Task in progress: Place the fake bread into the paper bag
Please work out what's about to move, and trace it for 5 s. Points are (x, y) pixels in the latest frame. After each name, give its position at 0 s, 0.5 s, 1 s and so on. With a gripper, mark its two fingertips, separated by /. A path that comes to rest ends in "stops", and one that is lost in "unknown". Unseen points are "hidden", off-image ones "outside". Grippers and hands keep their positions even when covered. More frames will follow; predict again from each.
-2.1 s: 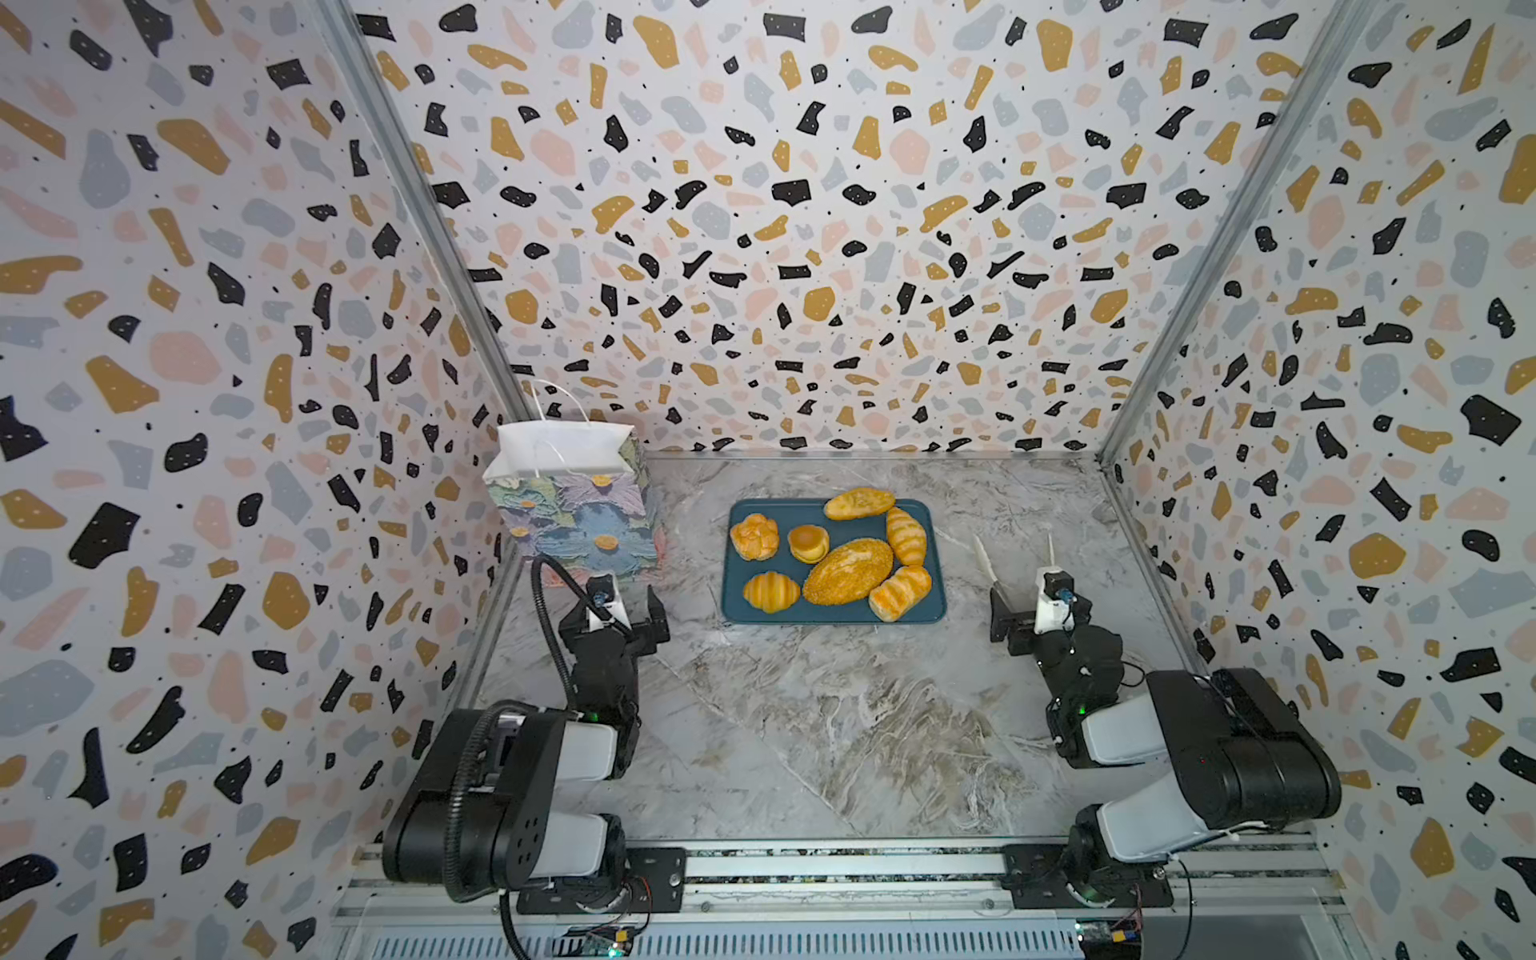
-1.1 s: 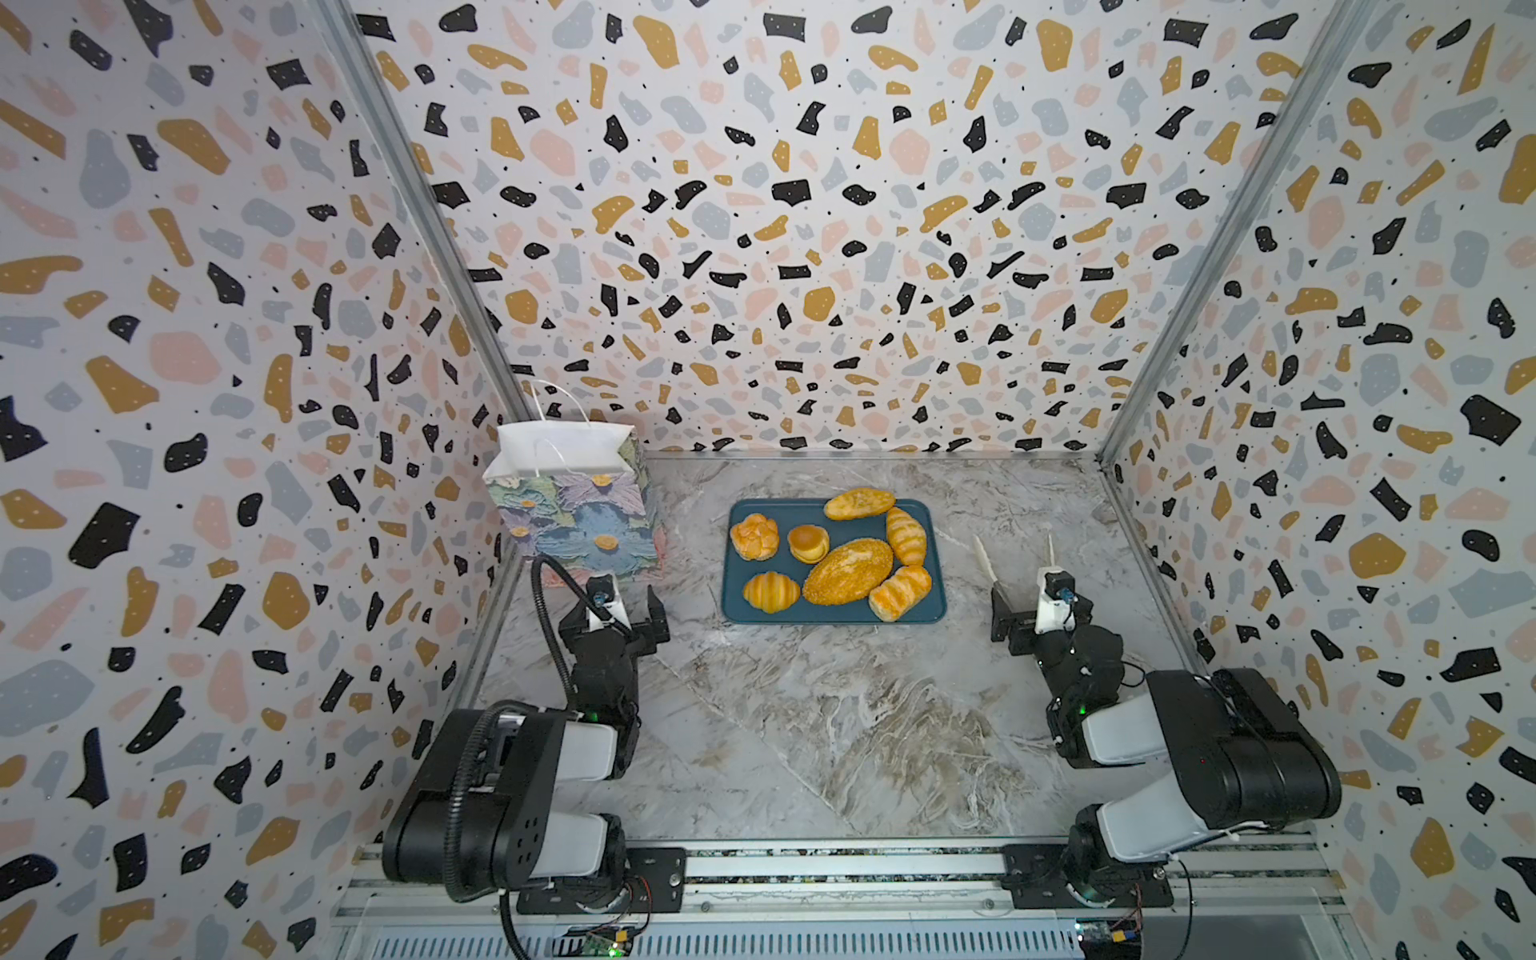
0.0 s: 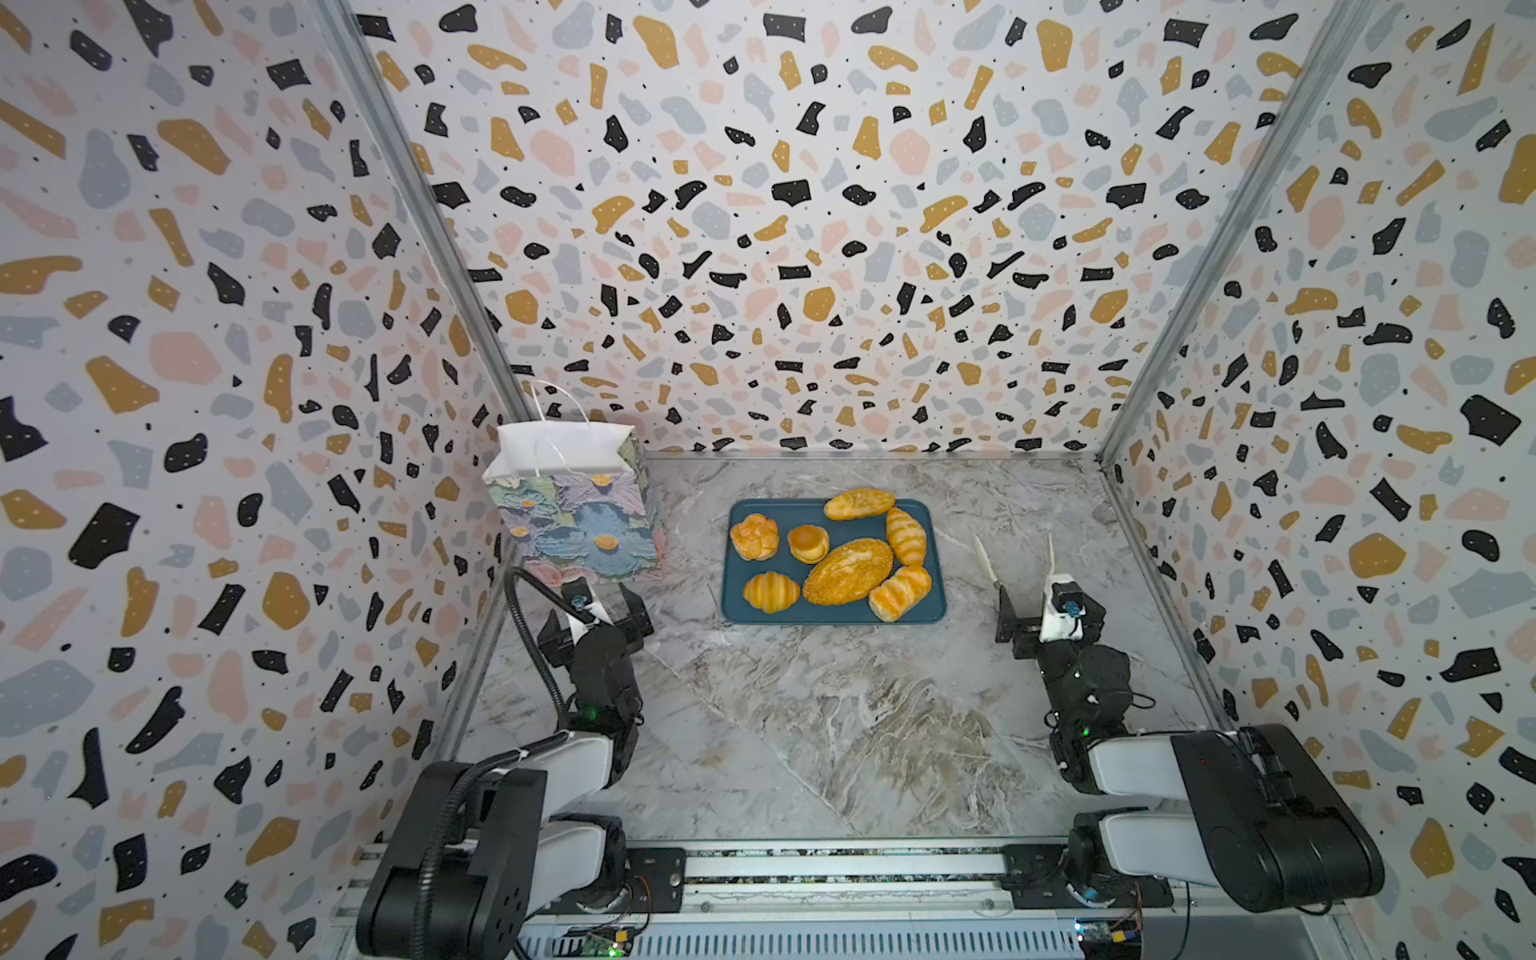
floral paper bag: (576, 504) (576, 504) (576, 504) (576, 504) (576, 504) (576, 504) (576, 504) (576, 504) (580, 506) (602, 518) (624, 528)
left gripper: (557, 605)/(626, 586) (518, 562)/(586, 540) (514, 473)/(583, 449) (566, 365)/(613, 367) (623, 396)/(649, 396) (639, 419)/(666, 421) (642, 440)/(667, 442) (636, 466)/(651, 466) (638, 470)/(648, 470) (663, 470)/(678, 470) (689, 466)/(711, 464)
right gripper: (1001, 588)/(1082, 588) (996, 562)/(1075, 559) (998, 533)/(1073, 533) (994, 539)/(1069, 539) (994, 545)/(1068, 545) stops

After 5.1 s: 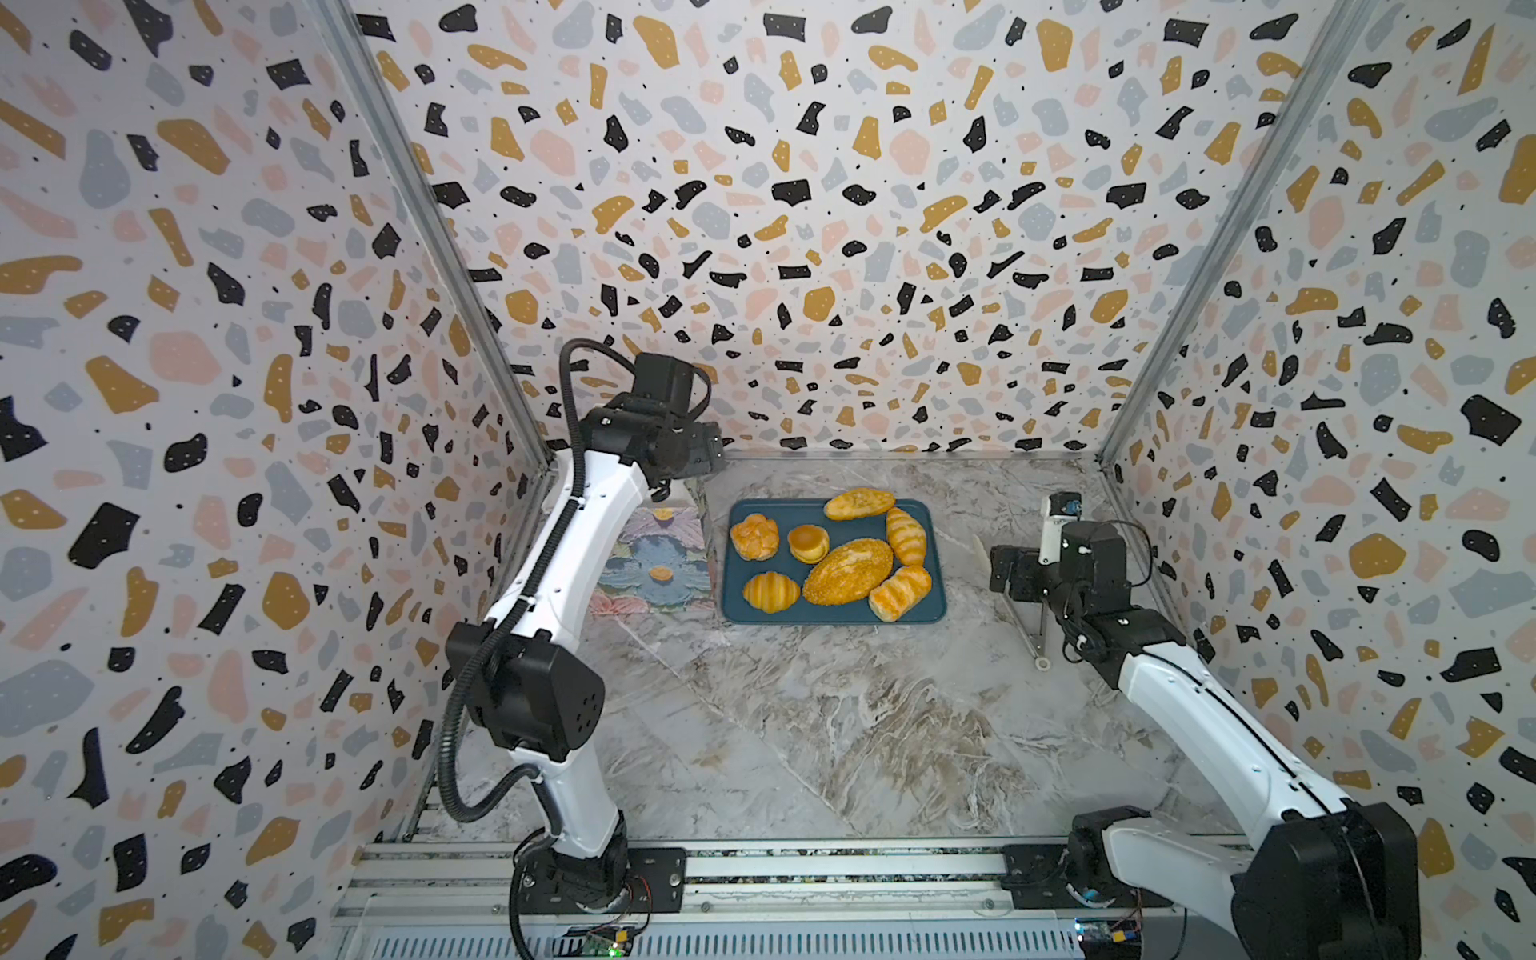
left gripper: (694, 466)/(718, 463) (617, 394)/(641, 398) (542, 438)/(562, 460) (569, 452)/(584, 477) (569, 460)/(580, 486) (569, 463)/(579, 488) stops
right gripper: (991, 554)/(1066, 554) (991, 557)/(1066, 557) (996, 573)/(1066, 573) (994, 582)/(1064, 582) (989, 586)/(1061, 586) (990, 589)/(1061, 589) (994, 596)/(1061, 596) (1001, 609)/(1063, 609) (996, 614)/(1058, 614) stops

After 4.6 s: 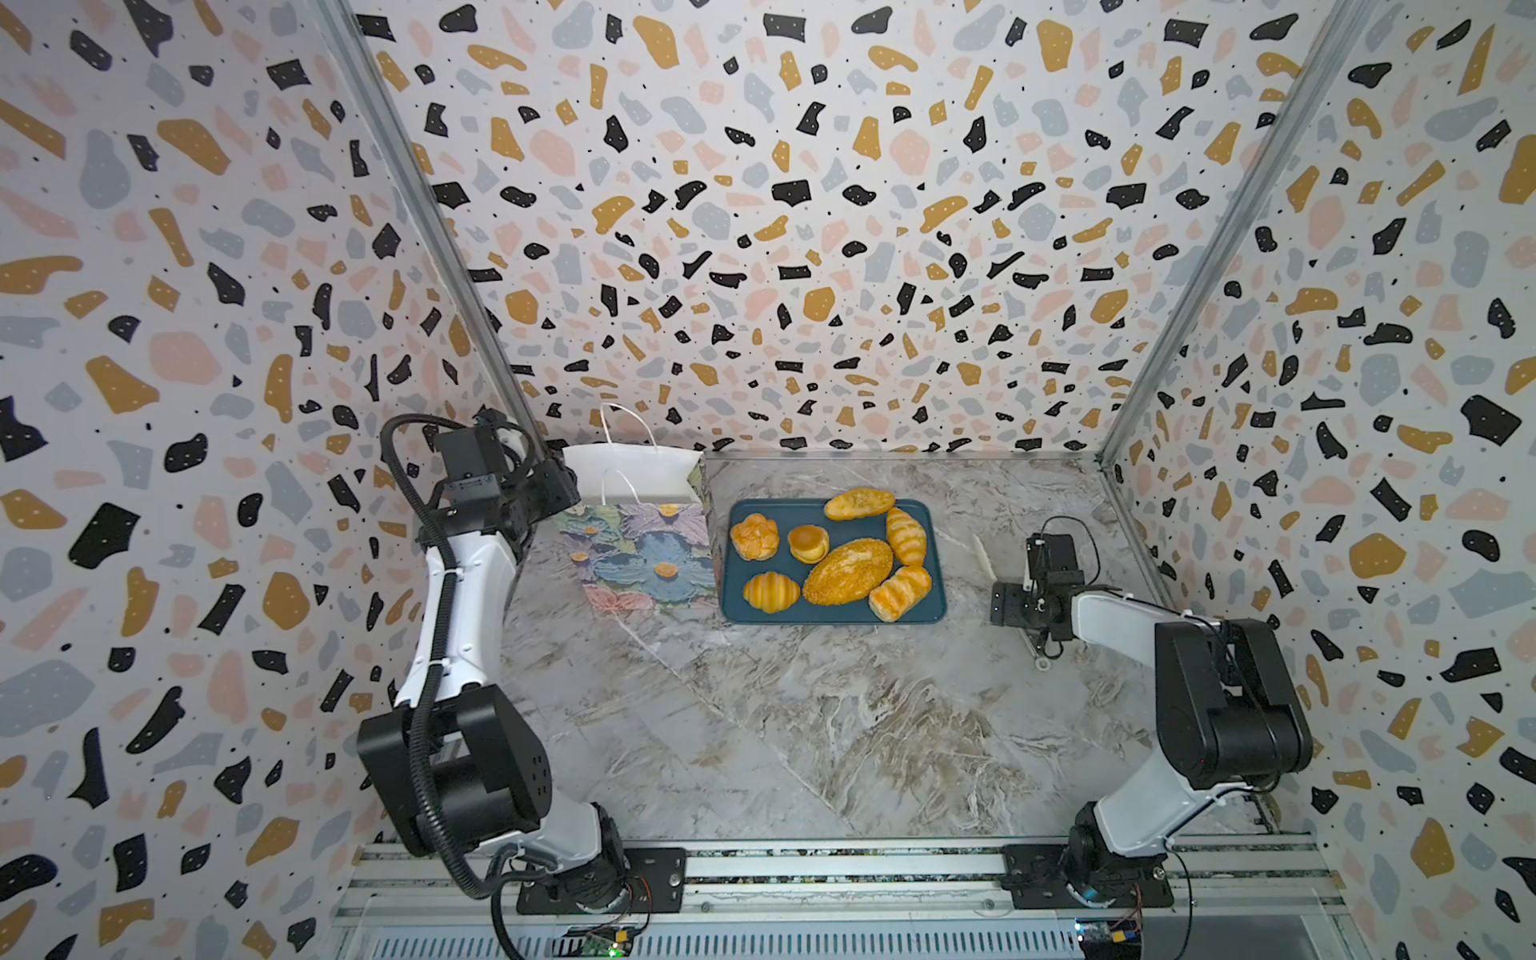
white-tipped tongs: (1027, 595) (1027, 593) (1023, 589) (1020, 582) (993, 575) (990, 574) (991, 575) (981, 584) (965, 605) (951, 608) (936, 603)
right gripper: (996, 610)/(1056, 610) (1006, 605)/(1049, 602) (1003, 596)/(1045, 594) (999, 589)/(1040, 587) (978, 582)/(1016, 577) (978, 581)/(1014, 576) (979, 582)/(1015, 577) (970, 592)/(1004, 584) (955, 612)/(985, 599) (941, 615)/(970, 600) (927, 611)/(956, 596)

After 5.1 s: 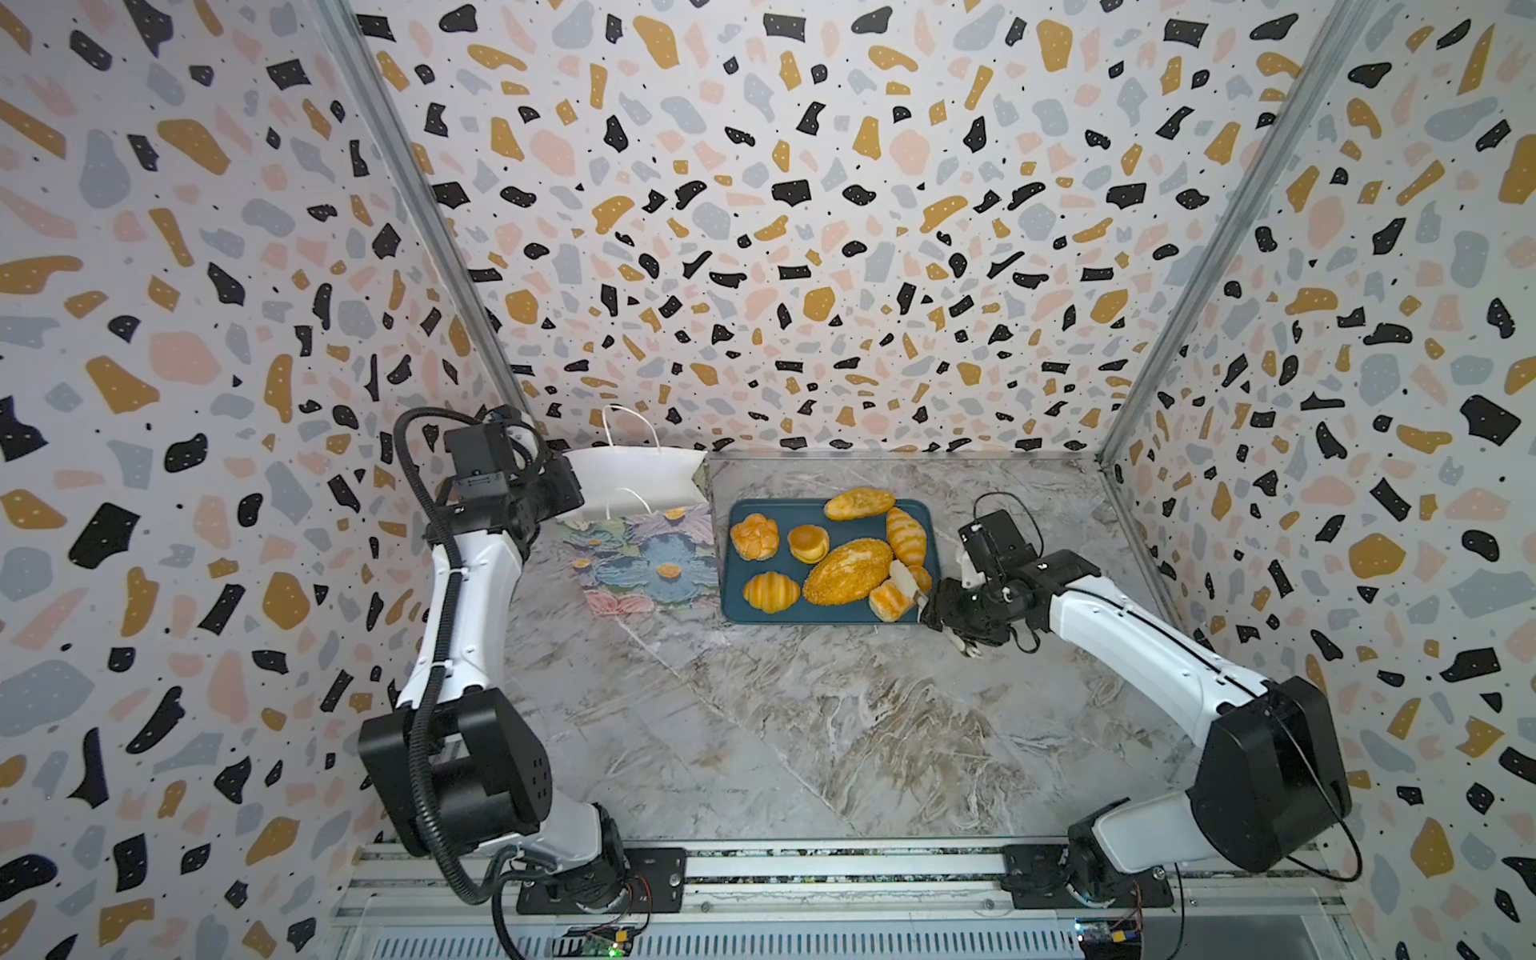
white-tipped tongs: (934, 602) (927, 607) (928, 608) (933, 607) (938, 595) (940, 585) (928, 560) (896, 517) (845, 495) (806, 475) (764, 470)
short striped bread roll: (898, 593) (898, 593) (896, 593) (893, 593) (897, 574) (899, 559) (885, 529) (851, 485) (799, 459) (758, 434) (713, 428)
right gripper: (924, 610)/(953, 595) (918, 614)/(945, 600) (918, 615)/(943, 602) (921, 612)/(943, 600) (926, 600)/(947, 590) (928, 590)/(950, 581) (918, 565)/(939, 556) (885, 524)/(909, 515) (835, 505)/(857, 493) (796, 485)/(818, 473) (753, 482)/(776, 471)

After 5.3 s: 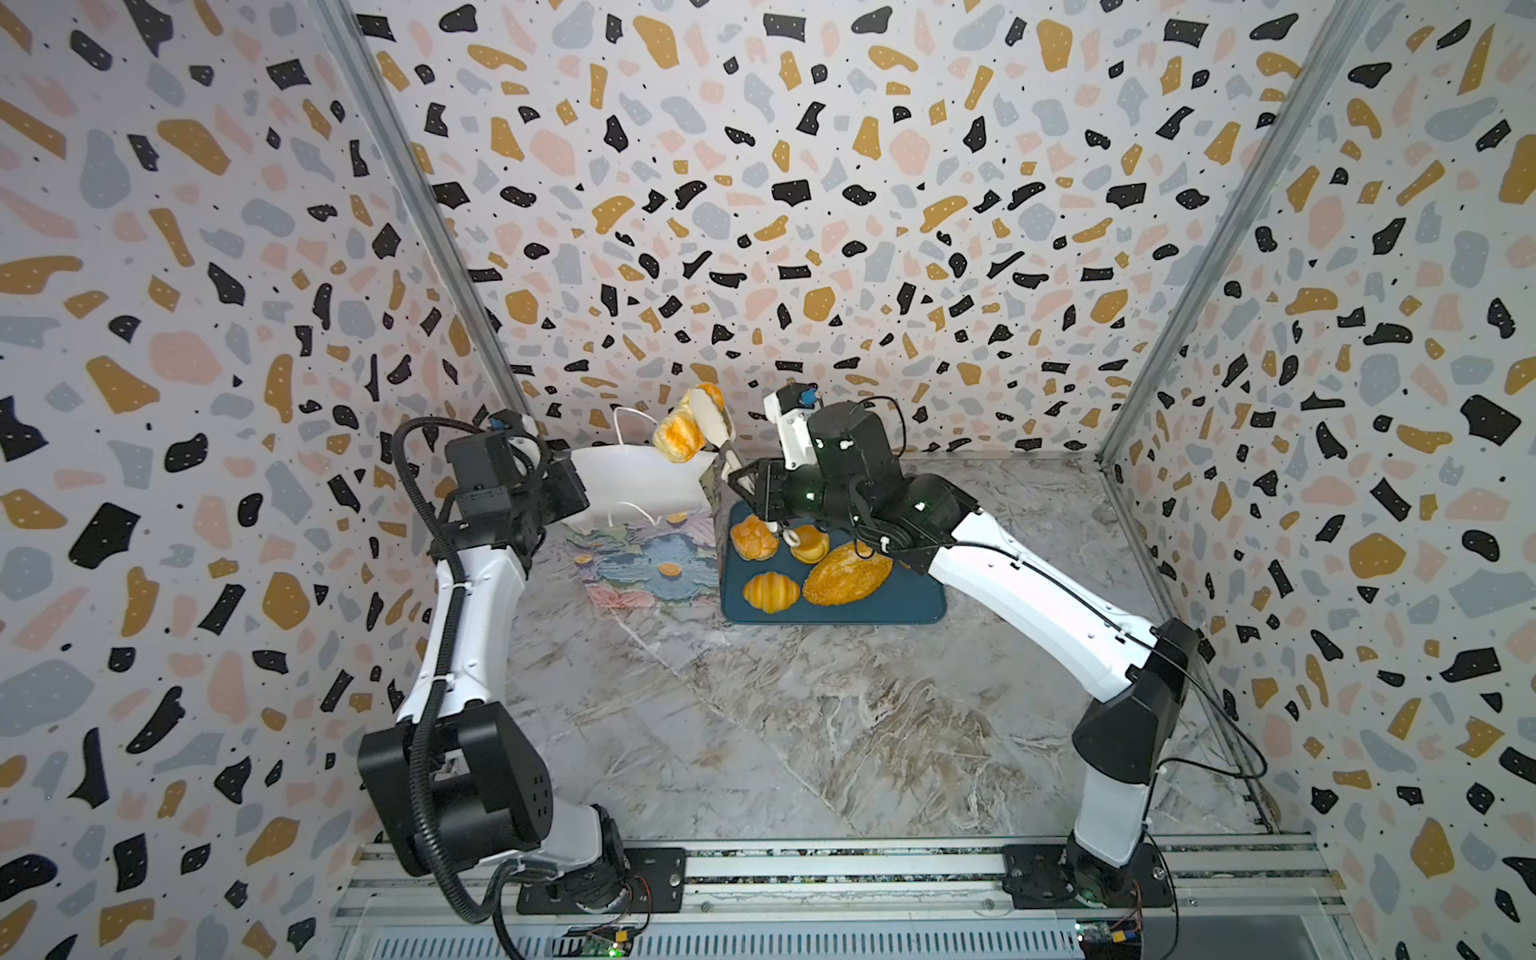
white-tipped tongs: (742, 468) (718, 480) (699, 492) (690, 501) (709, 502) (743, 503) (811, 510) (878, 518) (914, 528) (938, 538) (937, 544)
short striped bread roll: (689, 425) (663, 438) (650, 458) (648, 490) hidden hidden hidden hidden hidden hidden hidden
right gripper: (730, 480)/(754, 470) (707, 495)/(731, 483) (691, 512)/(715, 500) (681, 521)/(712, 507) (701, 523)/(734, 509) (736, 527)/(769, 513) (803, 531)/(837, 520) (866, 537)/(901, 528) (901, 544)/(936, 534) (925, 548)/(960, 539) (924, 551)/(958, 541)

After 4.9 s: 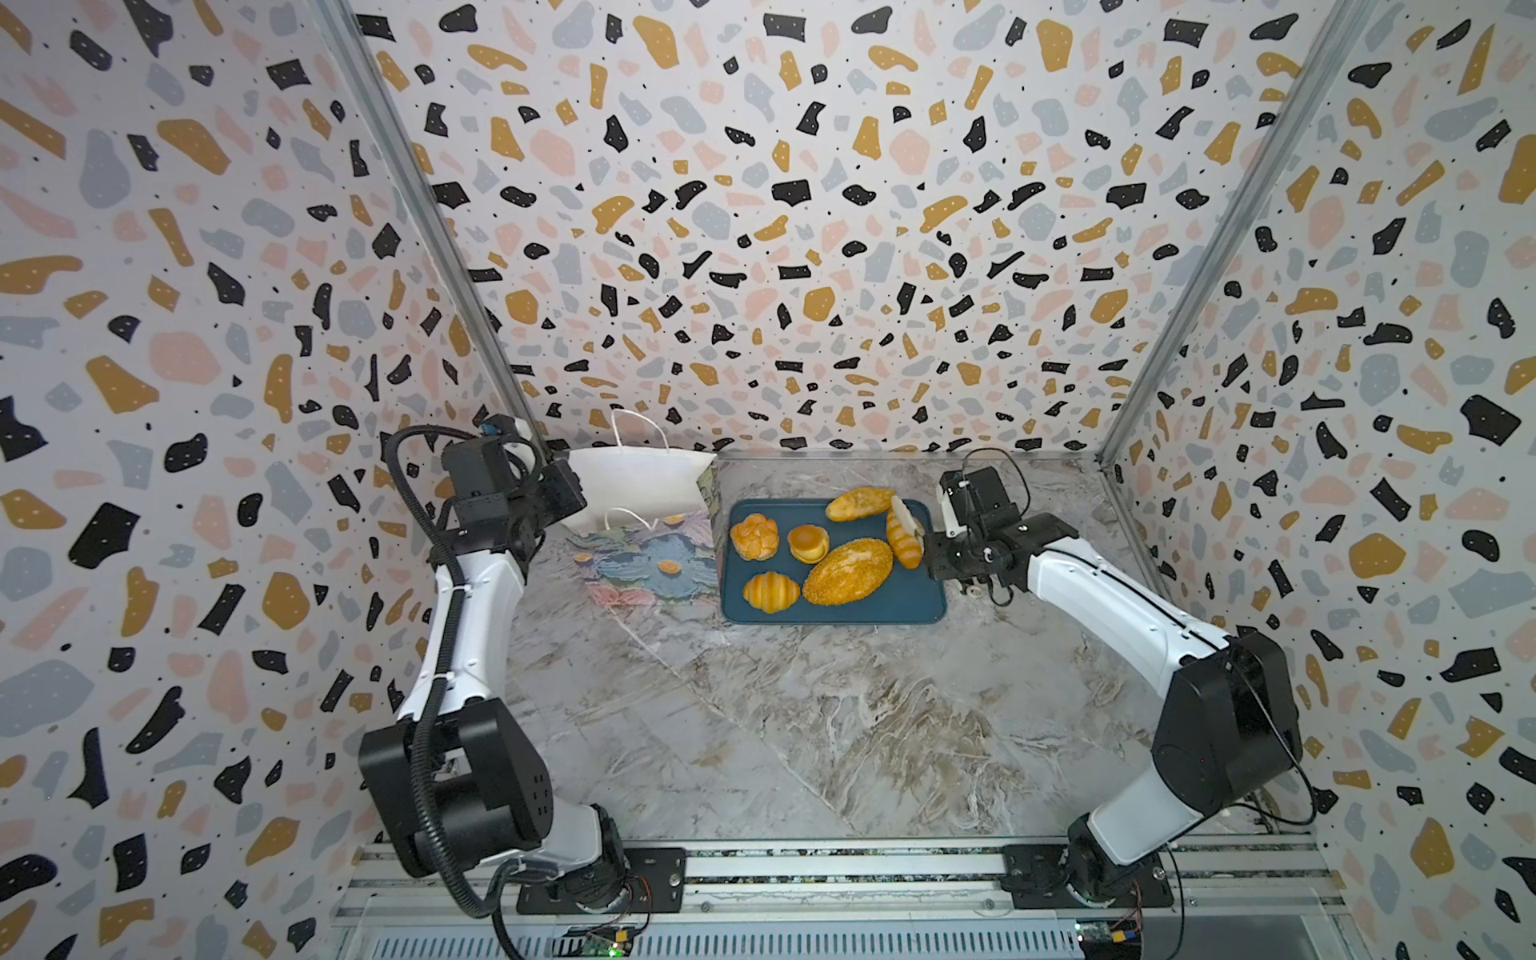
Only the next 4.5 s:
ridged croissant bread: (905, 538) (905, 538) (905, 538) (905, 538) (909, 536) (913, 533) (915, 538) (915, 538) (908, 523) (894, 501)

